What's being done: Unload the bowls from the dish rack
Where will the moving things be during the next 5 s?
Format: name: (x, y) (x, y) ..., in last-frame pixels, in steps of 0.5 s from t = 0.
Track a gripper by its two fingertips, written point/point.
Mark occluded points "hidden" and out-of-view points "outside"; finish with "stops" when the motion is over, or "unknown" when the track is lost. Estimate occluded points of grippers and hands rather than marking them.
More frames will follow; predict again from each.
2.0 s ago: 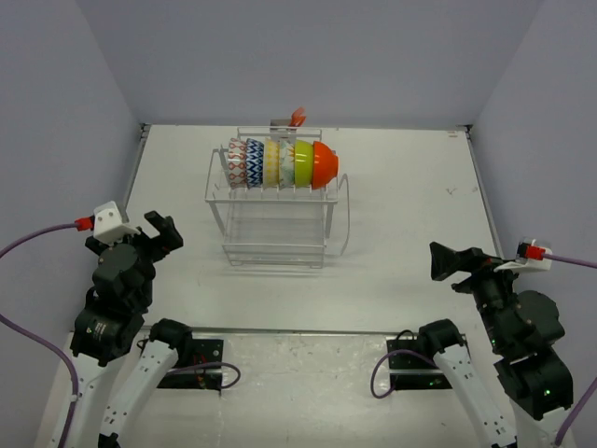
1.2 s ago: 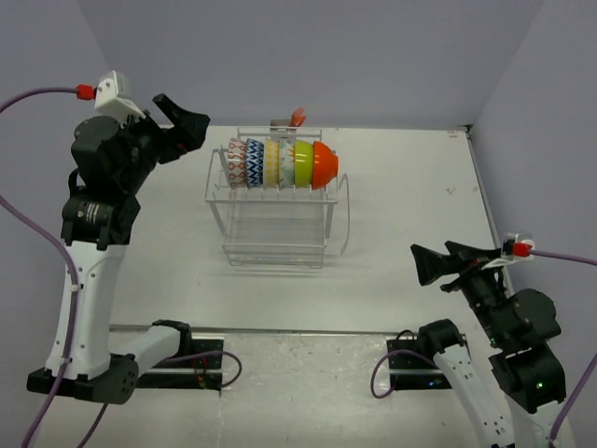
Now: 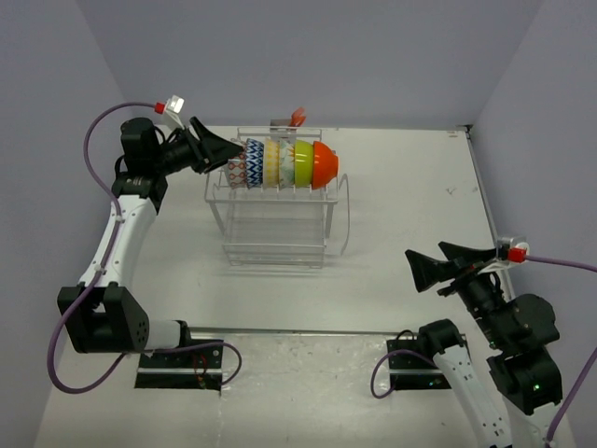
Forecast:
red diamond-patterned bowl with blue interior: (238, 163) (238, 163) (239, 161) (239, 158) (226, 151) (251, 142) (375, 190) (386, 238) (393, 231) (404, 176) (395, 157)
robot's left gripper: (235, 155)/(242, 148) (239, 151)/(240, 150) (240, 151)/(240, 151) (239, 147)/(239, 147) (225, 142)/(225, 141) (249, 120)/(250, 120) (393, 239)/(394, 241) (393, 271)/(393, 272) (392, 234)/(393, 278) (198, 103)/(251, 105) (166, 107)/(215, 99)
robot's right gripper: (409, 249)/(440, 241) (409, 249)/(440, 241) (409, 249)/(440, 241) (410, 251)/(442, 242) (411, 250)/(442, 242) (414, 238)/(447, 231) (468, 199)/(511, 197) (397, 235)/(423, 231) (411, 227)/(415, 227) (412, 185)/(415, 186) (407, 164)/(409, 165)

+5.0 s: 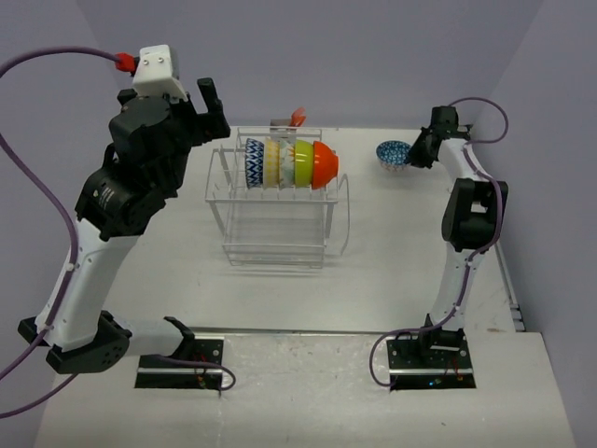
red diamond-patterned bowl with blue interior: (395, 156) (396, 177) stops
blue zigzag bowl with red interior: (256, 163) (256, 163) (256, 163) (256, 163) (256, 163) (256, 163) (258, 162) (254, 157) (241, 144) (287, 123) (367, 210)
robot's left gripper: (170, 108)/(218, 102) (179, 121)/(223, 115) (196, 132)/(236, 128) (221, 152)/(240, 148) (239, 150)/(248, 149) (254, 155)/(258, 154) (259, 157)/(259, 157) (257, 155)/(257, 155) (243, 141)/(243, 141) (293, 136)/(293, 136) (371, 266)/(371, 266)
robot's right gripper: (407, 162)/(409, 164) (403, 179)/(412, 185) (404, 150)/(429, 168) (380, 196)/(408, 198) (386, 233)/(413, 226) (387, 238)/(415, 229) (388, 239)/(416, 231) (390, 239)/(419, 230) (393, 237)/(423, 227) (413, 210)/(445, 203) (414, 197)/(450, 195)

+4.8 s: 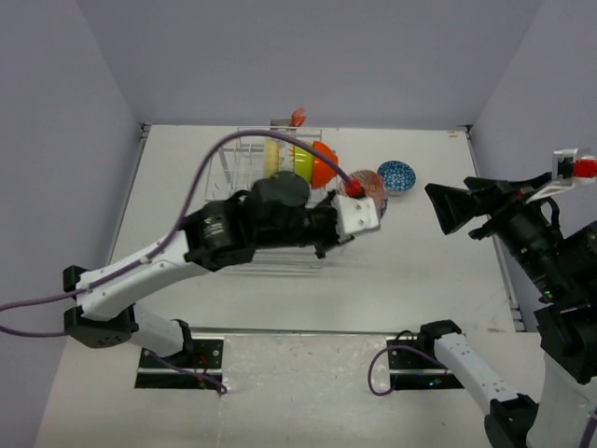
blue zigzag bowl with red interior: (362, 196) (376, 233) (390, 234) (399, 186) (399, 171) (400, 161) (398, 170) (396, 175) stops
robot's left gripper: (364, 228)/(365, 229) (374, 277)/(374, 277) (379, 268)/(378, 279) (250, 123)/(295, 141) (149, 141)/(192, 133) (162, 154)/(202, 150) (162, 154)/(203, 151) (168, 154)/(209, 152) (225, 147)/(253, 156) (258, 155)/(274, 158) (268, 161)/(275, 161)
robot's right gripper: (430, 183)/(466, 177) (393, 231)/(422, 228) (392, 239)/(394, 239) (422, 181)/(423, 182) (414, 178)/(415, 179) (416, 165)/(418, 167) (411, 169)/(416, 172) (411, 167)/(420, 172) (417, 152)/(443, 170) (391, 177)/(417, 185) (387, 203)/(411, 200)

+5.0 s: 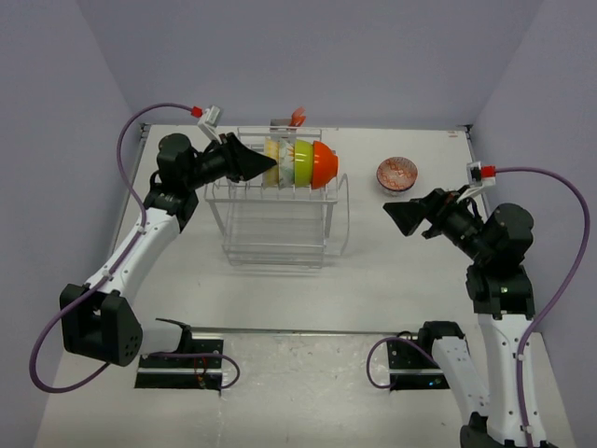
yellow patterned bowl: (272, 163) (272, 163) (271, 162) (267, 160) (254, 148) (284, 136) (335, 215) (364, 251) (381, 237) (401, 223) (410, 221)
robot's left gripper: (268, 160)/(275, 161) (272, 162)/(275, 162) (273, 162)/(274, 162) (267, 159)/(267, 159) (255, 152)/(255, 152) (271, 145)/(272, 145) (352, 246)/(352, 246) (357, 294)/(357, 295) (357, 274)/(355, 295) (239, 136)/(283, 152) (180, 128)/(222, 123)
robot's right gripper: (387, 204)/(410, 200) (388, 212)/(412, 205) (389, 214)/(413, 206) (389, 215)/(414, 206) (389, 216)/(414, 206) (395, 193)/(421, 188) (423, 190)/(459, 186) (377, 249)/(400, 245) (375, 257)/(376, 257) (425, 222)/(426, 222) (413, 234)/(414, 235)

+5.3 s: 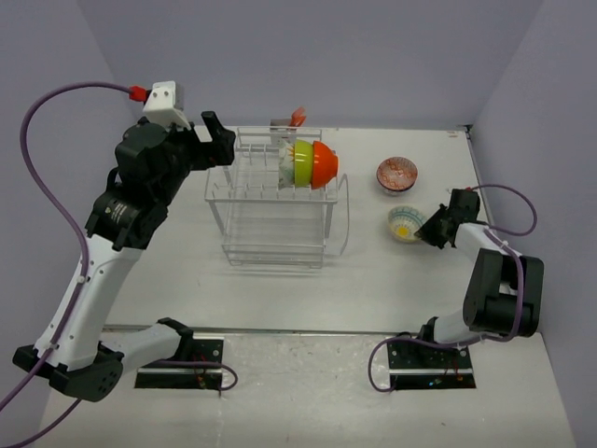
yellow patterned bowl: (408, 224) (419, 221) (425, 219) stops
white floral bowl: (288, 163) (288, 163) (288, 163) (288, 163) (288, 163) (288, 163) (288, 163) (288, 162) (281, 157) (284, 154) (318, 186)
robot's left gripper: (192, 135)/(233, 133) (191, 139)/(231, 138) (198, 144)/(238, 147) (246, 153)/(275, 159) (268, 156)/(289, 158) (278, 154)/(292, 156) (288, 158)/(290, 158) (290, 160)/(291, 160) (282, 153)/(282, 153) (268, 148)/(268, 148) (331, 211)/(331, 212)
robot's right gripper: (417, 234)/(418, 234) (436, 227)/(437, 228) (436, 218)/(451, 236) (442, 176)/(465, 196) (401, 212)/(422, 214) (396, 222)/(415, 219) (395, 223)/(415, 218) (394, 225)/(413, 219) (394, 225)/(413, 220) (394, 225)/(414, 219) (415, 200)/(442, 190)

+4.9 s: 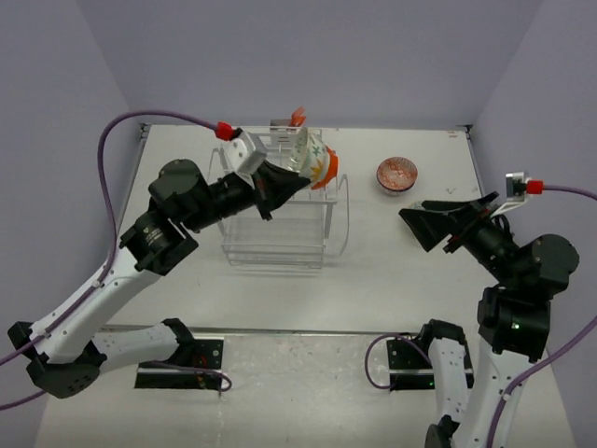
white floral bowl: (310, 159) (343, 264) (342, 273) (371, 251) (422, 211) (432, 207) (428, 216) stops
robot's left gripper: (307, 176)/(308, 176) (347, 289)/(347, 290) (346, 297)/(346, 298) (349, 271)/(350, 294) (256, 162)/(298, 183) (186, 143)/(229, 142) (199, 148)/(240, 151) (213, 148)/(251, 152) (271, 150)/(290, 152) (294, 157)/(301, 155) (304, 158)/(305, 157)
robot's right gripper: (404, 209)/(425, 202) (401, 233)/(429, 226) (364, 271)/(384, 265) (365, 251)/(366, 251) (444, 218)/(445, 218) (447, 218)/(447, 218) (444, 223)/(446, 226) (443, 204)/(459, 225) (425, 189)/(446, 203) (403, 211)/(422, 216) (402, 212)/(420, 216)

